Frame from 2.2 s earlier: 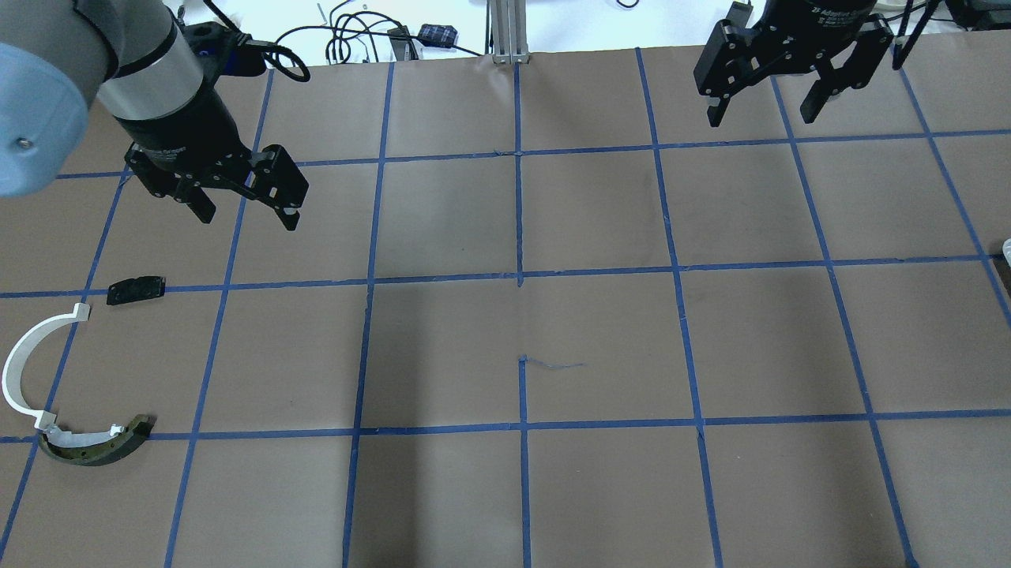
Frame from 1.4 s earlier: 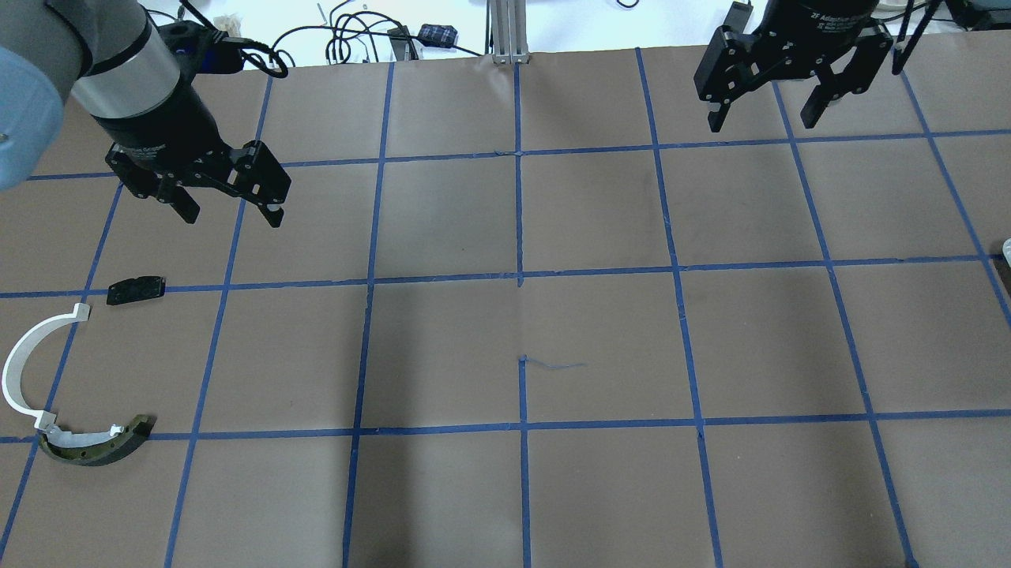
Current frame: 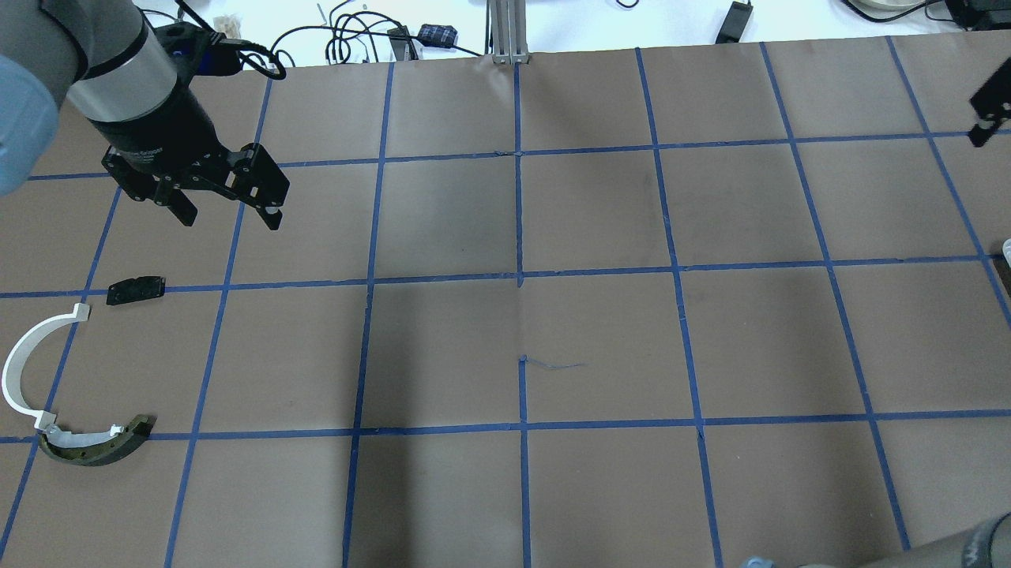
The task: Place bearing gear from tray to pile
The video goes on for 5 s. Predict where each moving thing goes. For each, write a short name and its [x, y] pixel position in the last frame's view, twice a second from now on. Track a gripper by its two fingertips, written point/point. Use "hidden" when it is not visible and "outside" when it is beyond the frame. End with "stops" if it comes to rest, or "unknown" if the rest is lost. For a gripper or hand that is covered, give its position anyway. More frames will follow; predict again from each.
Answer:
robot's right gripper: [984, 137]/outside outside outside outside outside outside outside outside outside outside [798, 181]/[815, 182]

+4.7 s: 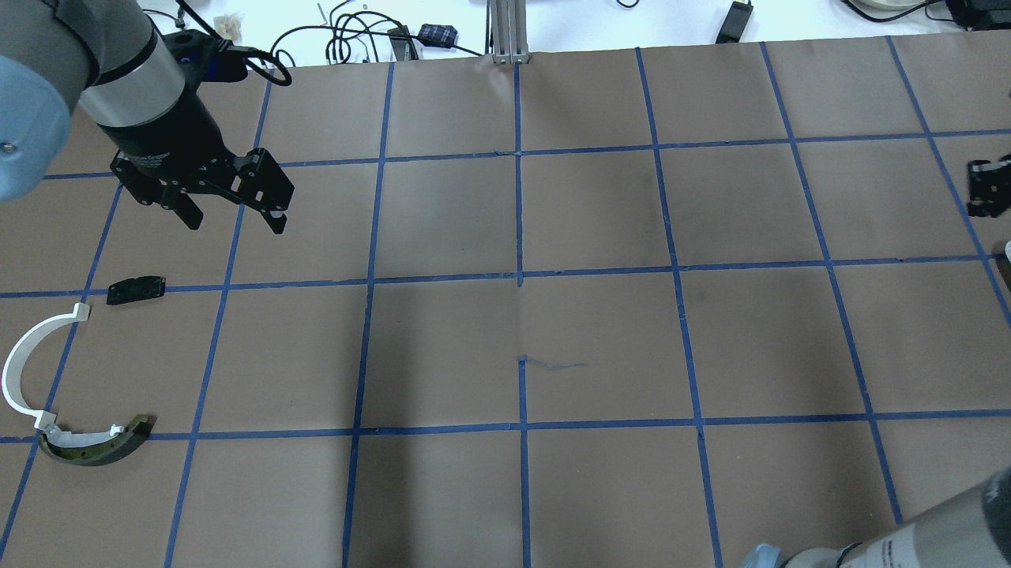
robot's left gripper: [204, 224]/[281, 228] [202, 223]/[279, 227] [203, 224]/[279, 227] [204, 227]/[280, 229] [222, 223]/[295, 224] [338, 230]/[401, 232] [416, 260]/[472, 266] [436, 272]/[486, 282] [442, 277]/[487, 286] [452, 282]/[480, 288] [455, 273]/[468, 276]
robot's right gripper: [993, 209]/outside [710, 188]/[726, 189] [518, 257]/[533, 259] [467, 286]/[486, 290] [501, 233]/[557, 238] [748, 165]/[813, 163] [977, 193]/outside outside outside outside outside

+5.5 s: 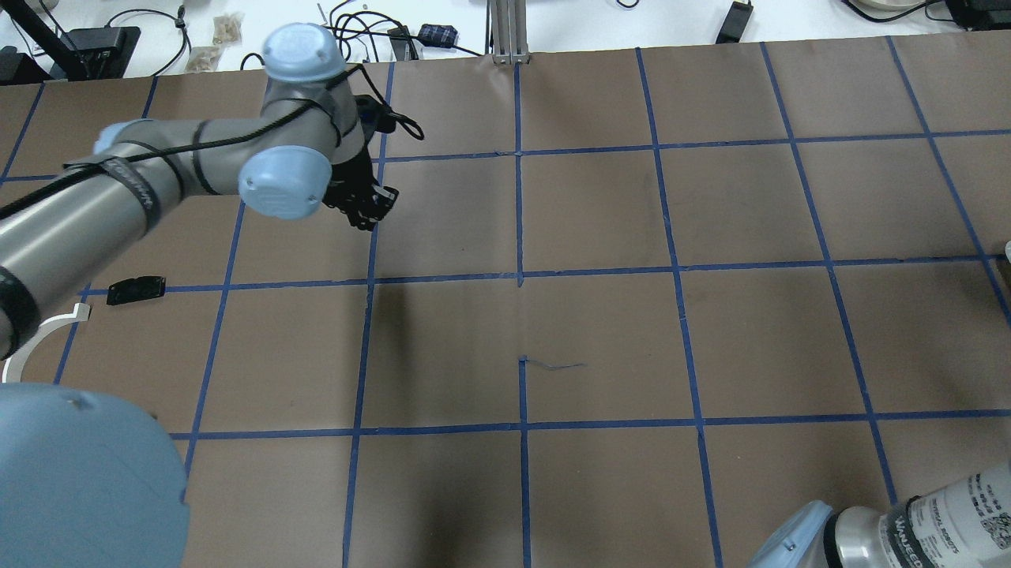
robot's left gripper: [356, 224]/[370, 228] [190, 222]/[204, 224] [117, 263]/[131, 264] [83, 308]/[96, 309] [87, 330]/[100, 330] [89, 338]/[107, 339] [73, 331]/[122, 330] [164, 244]/[218, 247] [348, 243]/[405, 243] [431, 268]/[487, 273] [445, 286]/[498, 293]
robot's right gripper: outside outside [959, 213]/[976, 211] [687, 202]/[702, 202] [515, 274]/[530, 276] [491, 294]/[516, 297] [556, 216]/[617, 218] [692, 130]/[775, 130] [725, 152]/[815, 144] [731, 132]/[817, 121] [725, 136]/[810, 127]

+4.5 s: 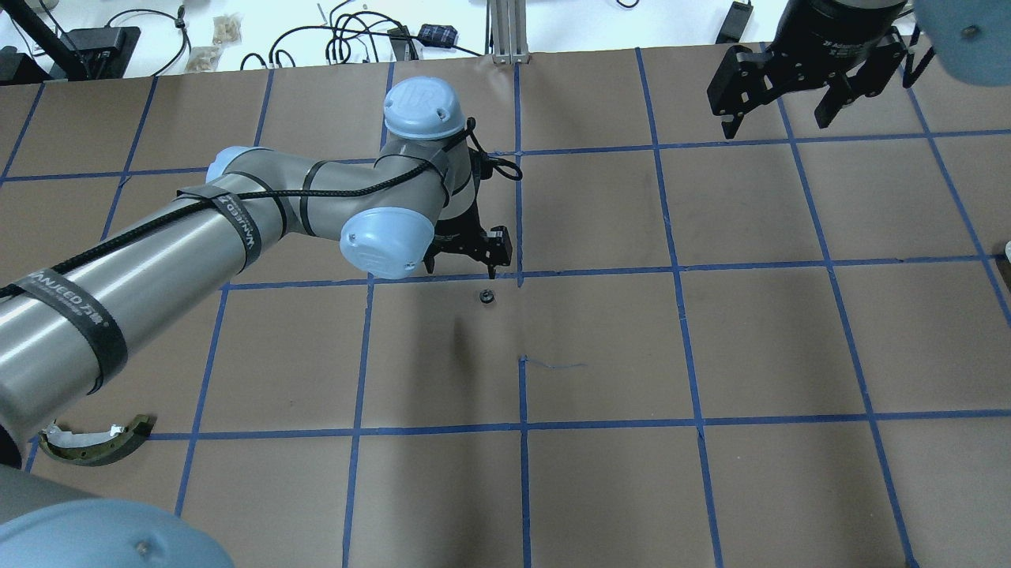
robot's left gripper: [432, 269]/[489, 274] [445, 287]/[499, 293] [451, 293]/[498, 298] [467, 296]/[484, 298] [450, 273]/[468, 275] [321, 224]/[338, 226] [171, 229]/[189, 233] [78, 302]/[95, 305] [93, 339]/[109, 340] [119, 335]/[135, 335] [117, 338]/[133, 338]
robot's right gripper: [731, 133]/[817, 121] [725, 136]/[810, 127] [723, 139]/[809, 134] [721, 143]/[806, 139] [723, 142]/[809, 137] [724, 142]/[809, 137] [723, 142]/[809, 138] [722, 147]/[807, 143] stops

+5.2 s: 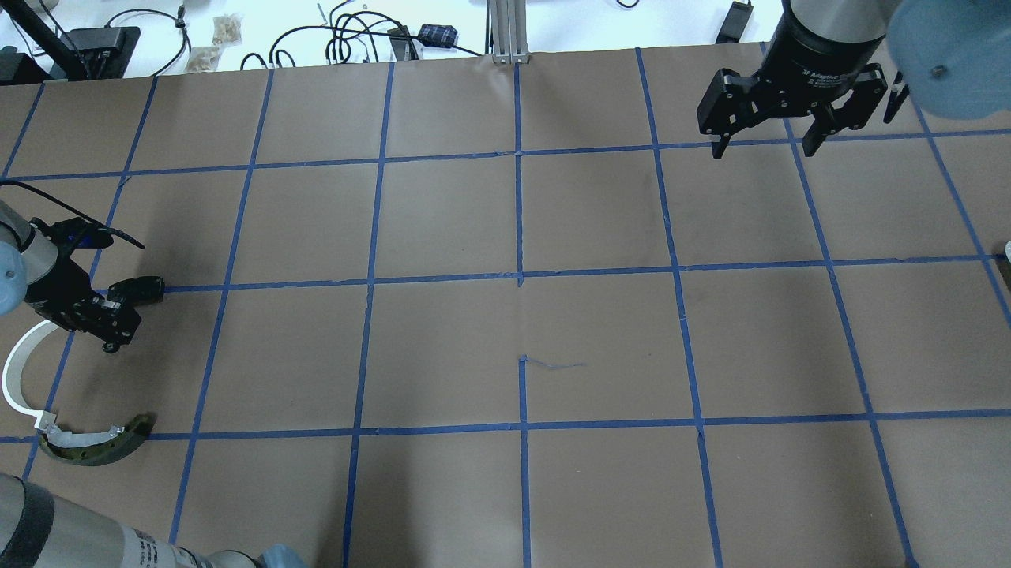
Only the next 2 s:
robot's left gripper: [116, 340]/[132, 340] [107, 343]/[135, 345] [81, 310]/[133, 312] [112, 217]/[173, 223] [188, 186]/[263, 189]

